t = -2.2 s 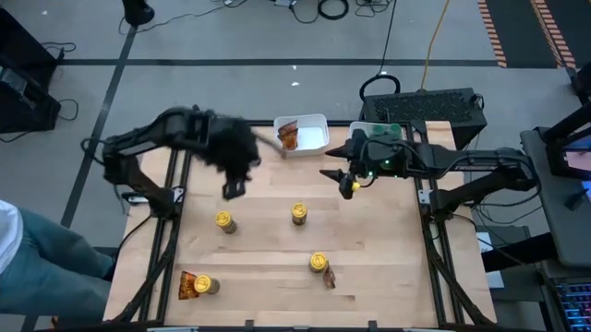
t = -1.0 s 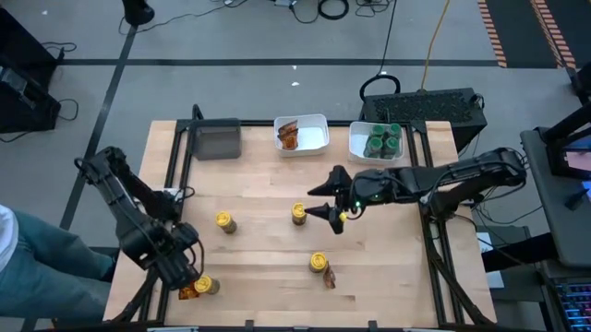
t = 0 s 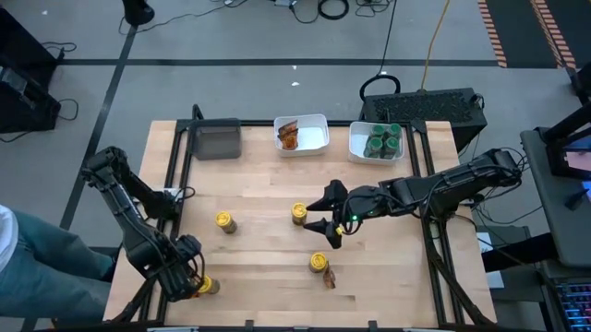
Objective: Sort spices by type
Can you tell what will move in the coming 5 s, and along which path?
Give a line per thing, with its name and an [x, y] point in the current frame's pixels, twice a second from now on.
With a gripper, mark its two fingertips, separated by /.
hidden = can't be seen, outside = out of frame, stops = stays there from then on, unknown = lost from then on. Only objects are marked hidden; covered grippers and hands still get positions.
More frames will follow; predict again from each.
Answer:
orange-brown spice packet: [189, 286] hidden hidden hidden hidden [205, 262] [235, 208] [291, 136] [307, 116] [309, 119] [308, 122]
robot's left gripper: [178, 272]/[184, 278] [179, 276]/[185, 281] [183, 278]/[189, 283] [183, 276]/[188, 281] [185, 278]/[186, 279] [180, 262]/[180, 262] [226, 204]/[226, 204] [287, 136]/[287, 136] [303, 112]/[303, 112] stops
robot's right gripper: [303, 225]/[306, 210] [306, 226]/[309, 210] [306, 226]/[309, 210] [306, 225]/[309, 209] [306, 224]/[309, 208] [305, 223]/[309, 207] [314, 200]/[317, 183] [336, 162]/[342, 145] [342, 145]/[351, 132] [343, 138]/[354, 128] [343, 138]/[354, 129]

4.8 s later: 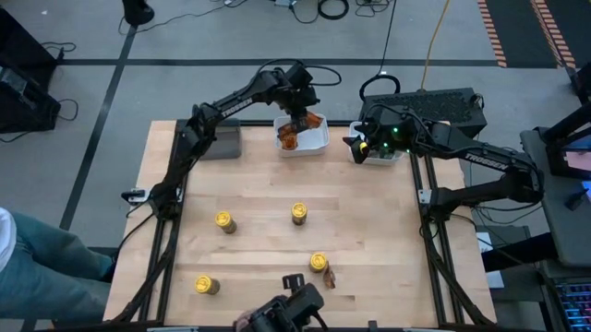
orange-brown spice packet: [310, 121] [305, 125] [301, 125] [298, 126] stops
robot's left gripper: [306, 115]/[306, 115] [302, 119]/[302, 119] [301, 120]/[301, 121] [301, 119]/[301, 120] [299, 114]/[300, 115] [285, 111]/[286, 112] [265, 147]/[265, 149] [240, 205]/[240, 207] [245, 259]/[244, 261] [265, 272]/[265, 274] [297, 274]/[297, 276]
robot's right gripper: [343, 138]/[354, 129] [343, 138]/[354, 129] [343, 139]/[353, 129] [342, 141]/[352, 131] [342, 141]/[352, 131] [341, 146]/[350, 135] [337, 167]/[342, 152] [321, 190]/[323, 174] [316, 227]/[318, 212] [324, 247]/[327, 231] [333, 259]/[335, 242]

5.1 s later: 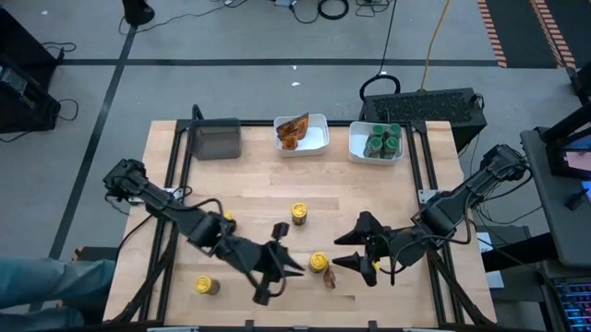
orange-brown spice packet: [329, 276] [329, 276] [329, 276] [329, 276] [329, 276] [328, 275] [327, 258] [326, 215] [324, 172] [317, 133] [311, 129]
robot's left gripper: [305, 271]/[304, 276] [333, 268]/[329, 280] [343, 273]/[338, 283] [338, 276]/[331, 284] [333, 279]/[326, 286] [332, 275]/[327, 280] [338, 278]/[337, 278] [338, 247]/[338, 247] [332, 174]/[332, 175] [313, 119]/[313, 119] [312, 112]/[312, 113]
robot's right gripper: [333, 260]/[335, 243] [339, 266]/[341, 250] [349, 257]/[353, 241] [354, 237]/[359, 222] [354, 237]/[358, 222] [352, 233]/[357, 219] [351, 231]/[357, 217] [351, 230]/[357, 215] [350, 221]/[356, 206] [342, 193]/[350, 177] [337, 175]/[345, 161]

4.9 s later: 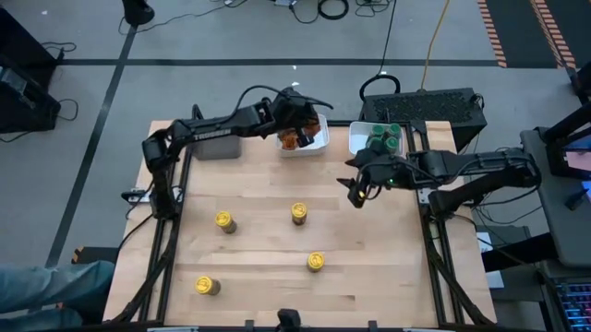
robot's left gripper: [312, 113]/[312, 113] [312, 118]/[312, 118] [309, 121]/[309, 121] [310, 122]/[310, 122] [310, 121]/[311, 124] [308, 117]/[309, 121] [305, 102]/[307, 107] [282, 144]/[282, 149] [247, 178]/[247, 183] [221, 199]/[222, 206] [221, 205]/[221, 224]
robot's right gripper: [338, 179]/[346, 164] [336, 169]/[346, 157] [334, 169]/[344, 157] [330, 171]/[341, 160] [330, 171]/[340, 159] [330, 171]/[340, 159] [329, 175]/[339, 163] [327, 179]/[337, 167] [323, 178]/[331, 164] stops

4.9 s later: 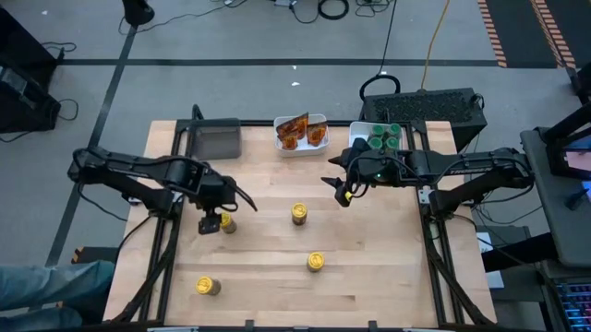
yellow-lidded spice jar: [226, 222] [226, 222] [226, 222] [226, 222] [226, 222] [231, 212] [232, 183] [221, 136] [225, 127] stops
robot's left gripper: [221, 204]/[221, 222] [226, 208]/[223, 228] [227, 210]/[225, 230] [227, 211]/[225, 231] [228, 212]/[226, 230] [229, 211]/[229, 225] [233, 175]/[237, 189] [215, 133]/[226, 142] [220, 122]/[230, 130] [223, 123]/[233, 130] [225, 122]/[235, 128]

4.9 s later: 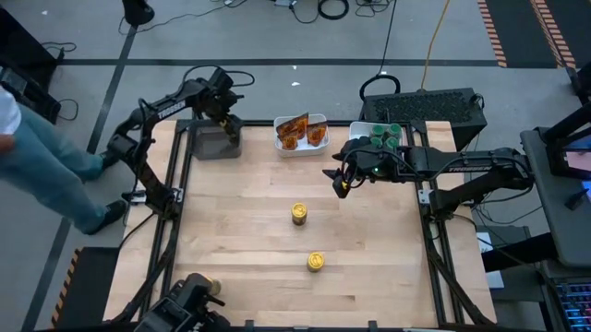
robot's left gripper: [225, 121]/[235, 127] [225, 123]/[236, 130] [224, 122]/[236, 131] [218, 116]/[231, 126] [223, 134]/[231, 147] [244, 164]/[244, 182] [274, 188]/[269, 208] [292, 198]/[285, 218] [303, 202]/[297, 222] stops
robot's right gripper: [323, 170]/[332, 157] [323, 170]/[332, 157] [323, 169]/[332, 157] [323, 170]/[332, 157] [323, 170]/[332, 157] [323, 170]/[331, 156] [326, 178]/[334, 164] [327, 179]/[335, 165] [331, 184]/[338, 169] stops

